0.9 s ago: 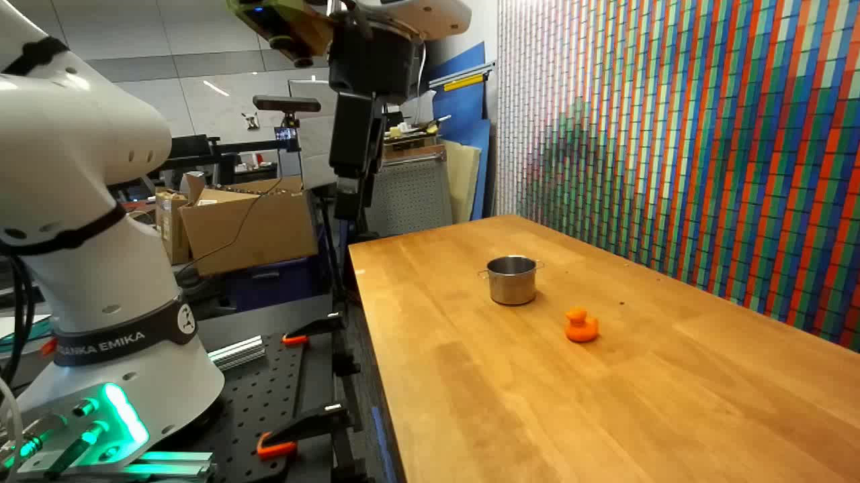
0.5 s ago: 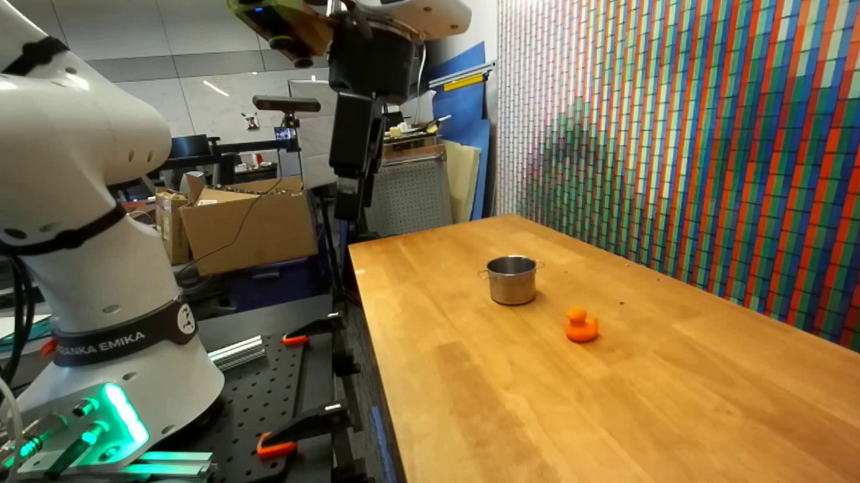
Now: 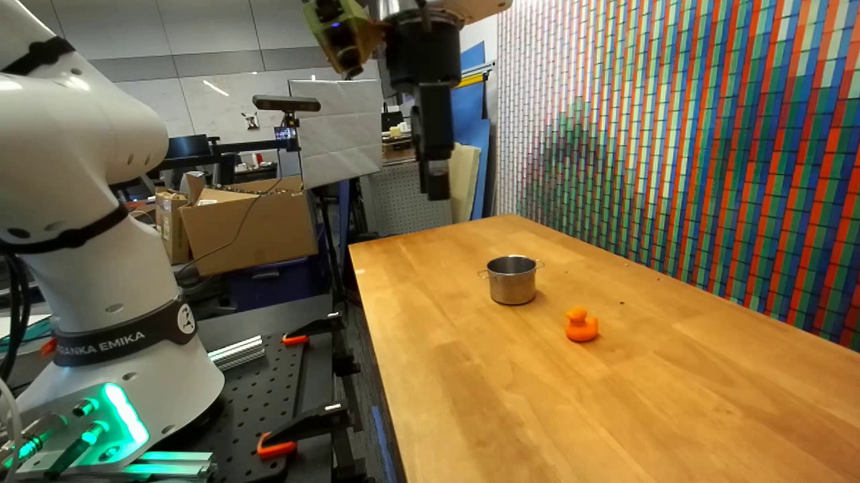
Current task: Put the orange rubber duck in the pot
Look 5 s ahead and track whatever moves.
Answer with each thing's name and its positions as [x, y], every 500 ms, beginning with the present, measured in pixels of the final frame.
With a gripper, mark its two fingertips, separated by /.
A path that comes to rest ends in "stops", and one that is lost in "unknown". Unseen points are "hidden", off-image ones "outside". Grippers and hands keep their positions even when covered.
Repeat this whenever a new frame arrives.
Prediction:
orange rubber duck: [580, 326] [580, 326] [580, 326] [580, 326] [580, 326] [580, 326] [580, 326] [592, 311] [570, 266] [532, 237] hidden
gripper: [436, 201]/[428, 195] [560, 205]/[529, 200] [619, 278]/[582, 264] [616, 346]/[582, 324] [602, 354]/[571, 330] [603, 352]/[572, 328] [591, 337]/[570, 321] [589, 337]/[577, 326] [576, 257]/[564, 249] [530, 245]/[520, 237] [510, 270]/[501, 262]

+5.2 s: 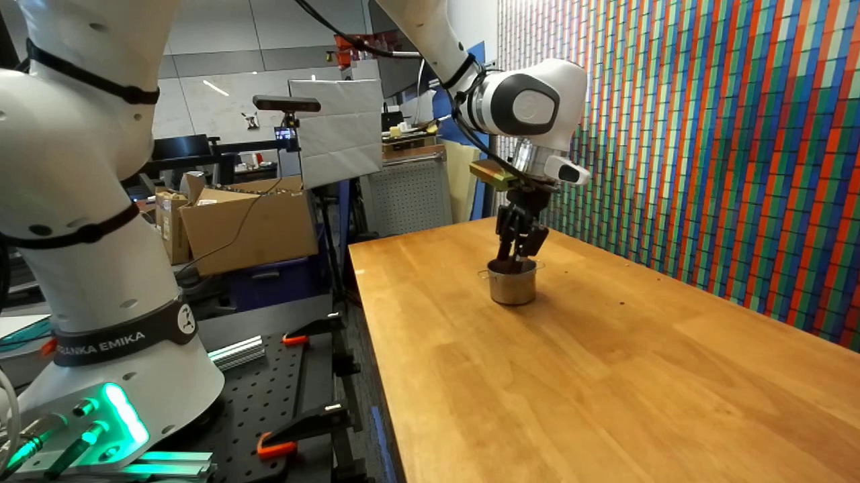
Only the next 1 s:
gripper: [514, 272]/[503, 262] [535, 248]/[509, 233] [555, 218]/[521, 214]

